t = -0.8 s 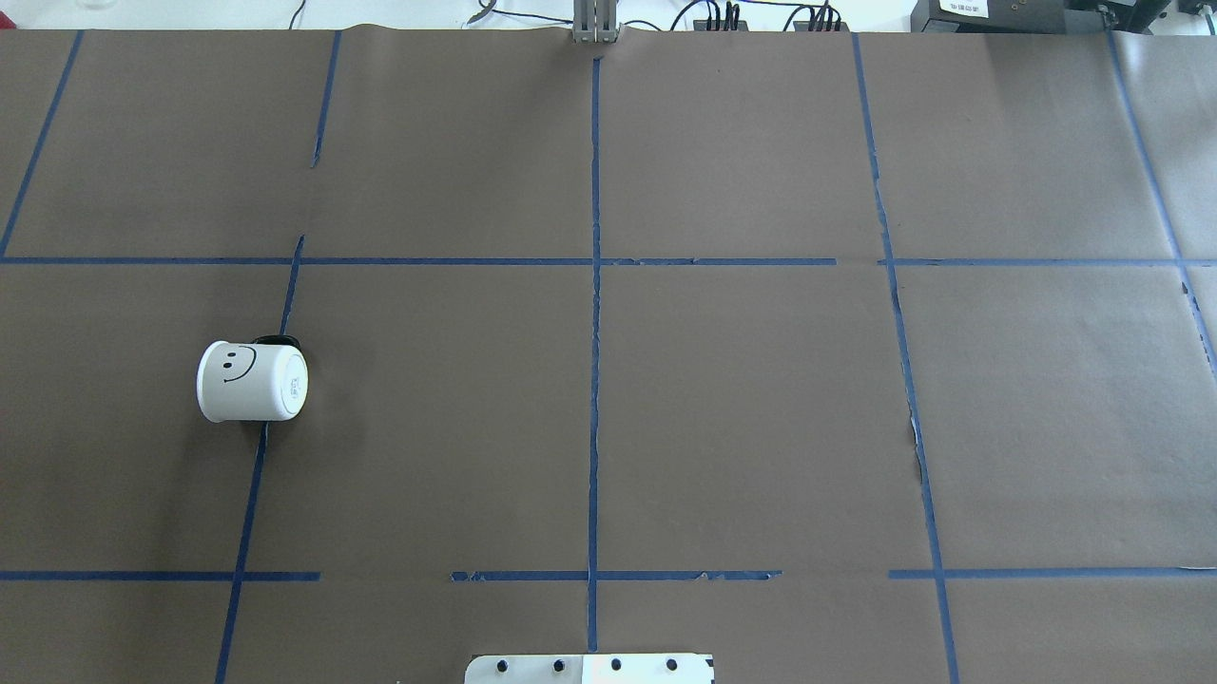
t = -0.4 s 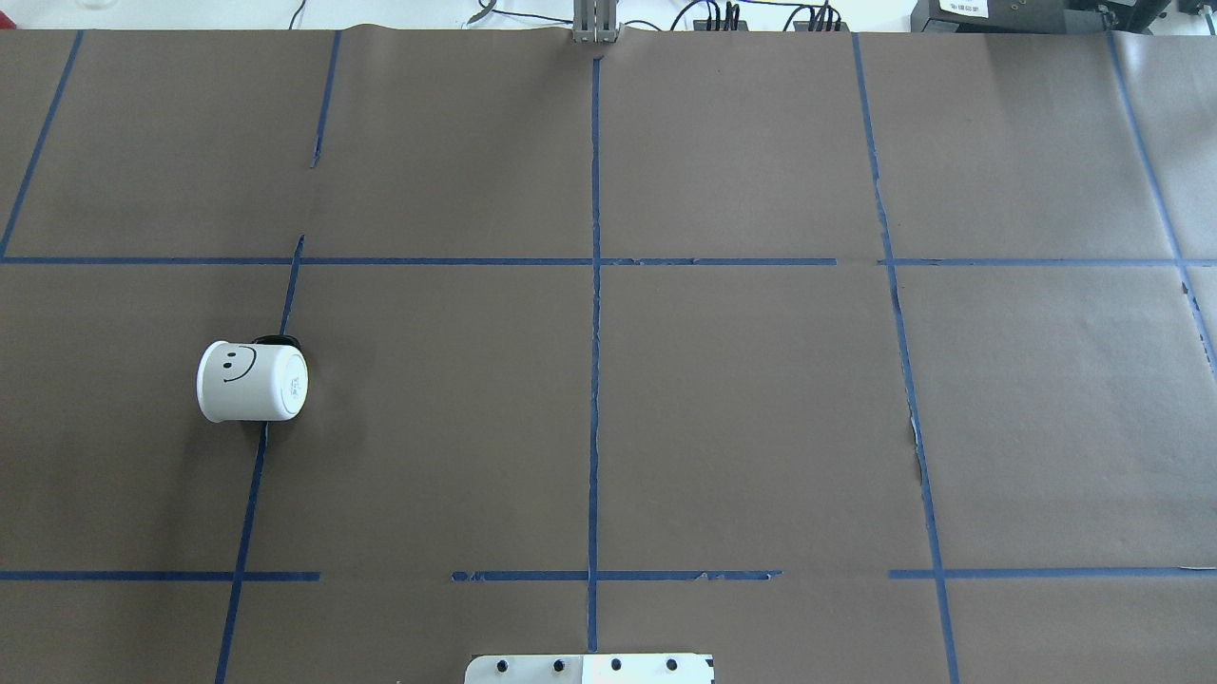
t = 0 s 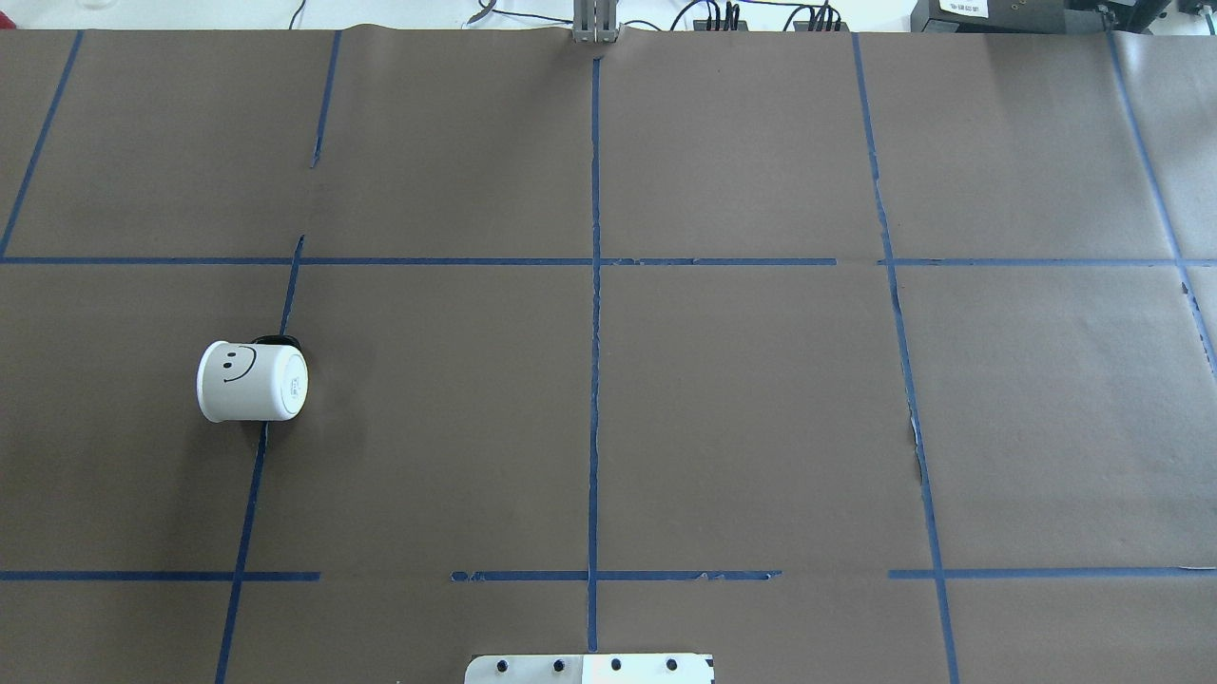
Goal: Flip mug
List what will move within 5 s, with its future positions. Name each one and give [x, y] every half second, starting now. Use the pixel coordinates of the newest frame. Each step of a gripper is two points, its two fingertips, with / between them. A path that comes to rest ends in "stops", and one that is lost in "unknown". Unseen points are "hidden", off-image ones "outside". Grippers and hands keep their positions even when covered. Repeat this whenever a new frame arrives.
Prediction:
white smiley mug: [253, 380] [253, 380] [253, 380] [253, 380] [253, 380] [255, 375] [264, 376] [296, 363] [348, 324] [430, 296] [512, 290]
robot's left gripper: outside outside outside/[43, 291] [77, 342]/[122, 332] [150, 351]/[176, 340] [216, 349]/[232, 339] [252, 357]/[255, 355] [289, 352]/[290, 350] [342, 302]/[344, 300] [439, 254]/[443, 251] [536, 254]/[541, 252]

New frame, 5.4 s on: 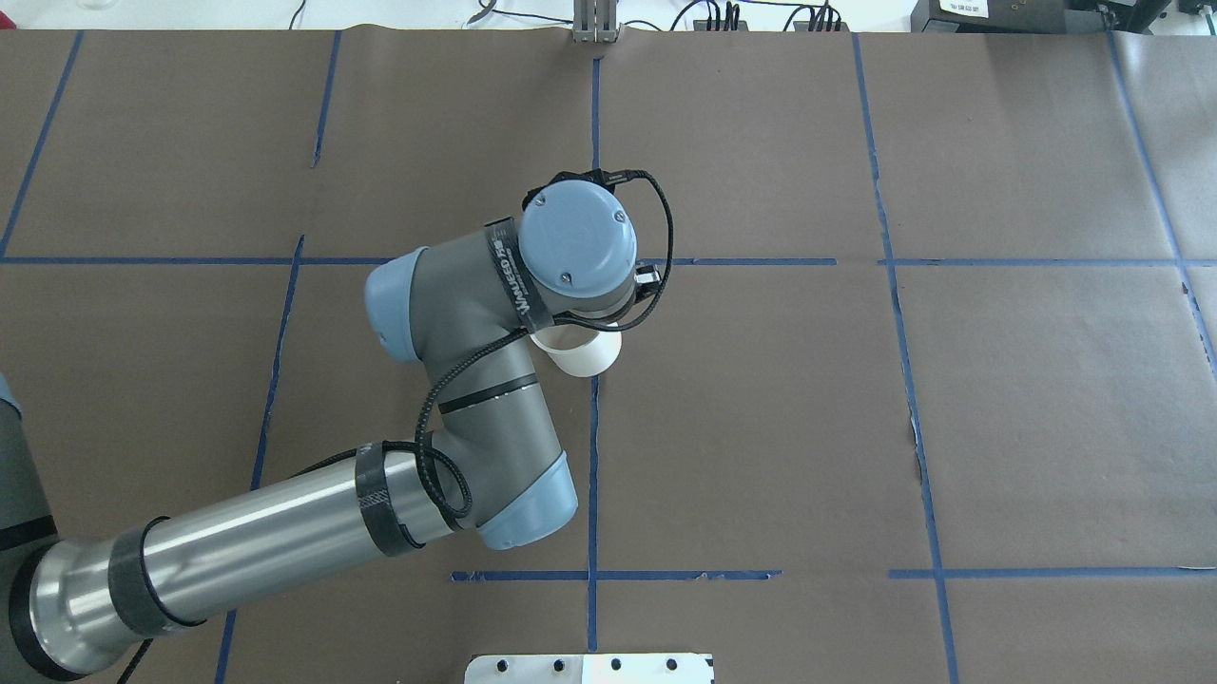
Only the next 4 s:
robot's left gripper: [599, 308]/[604, 306] [601, 340]/[609, 338] [574, 337]/[632, 324] [430, 267]/[513, 266] [125, 176]/[204, 200] outside outside stops

